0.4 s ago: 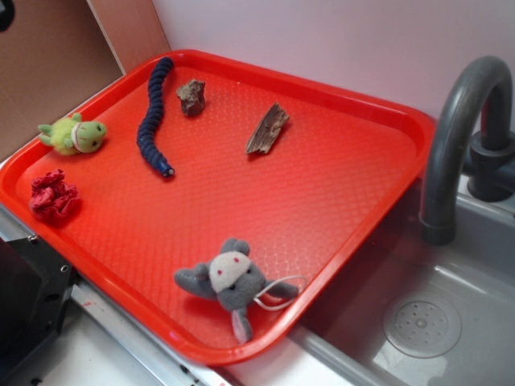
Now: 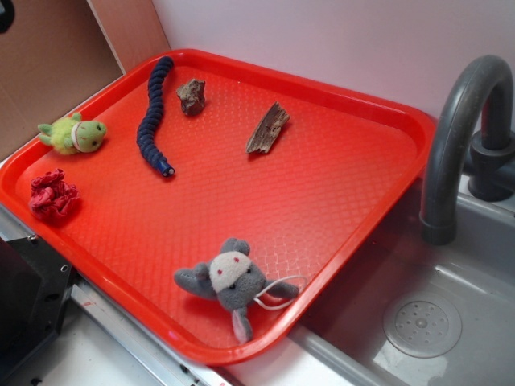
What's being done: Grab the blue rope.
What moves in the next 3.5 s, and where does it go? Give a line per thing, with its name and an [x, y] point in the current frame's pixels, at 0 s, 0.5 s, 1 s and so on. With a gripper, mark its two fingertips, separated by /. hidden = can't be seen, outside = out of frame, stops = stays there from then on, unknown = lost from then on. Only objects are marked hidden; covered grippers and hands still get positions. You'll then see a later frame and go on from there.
blue rope: [154, 116] [154, 116] [154, 116] [154, 116] [154, 116] [167, 119] [159, 126] [138, 101]
robot's right gripper: outside/[1, 35] outside/[46, 12] [53, 52]/[114, 40] [102, 89]/[156, 83] [133, 132]/[183, 129] [149, 150]/[186, 148] [150, 148]/[170, 147] [109, 87]/[132, 86]

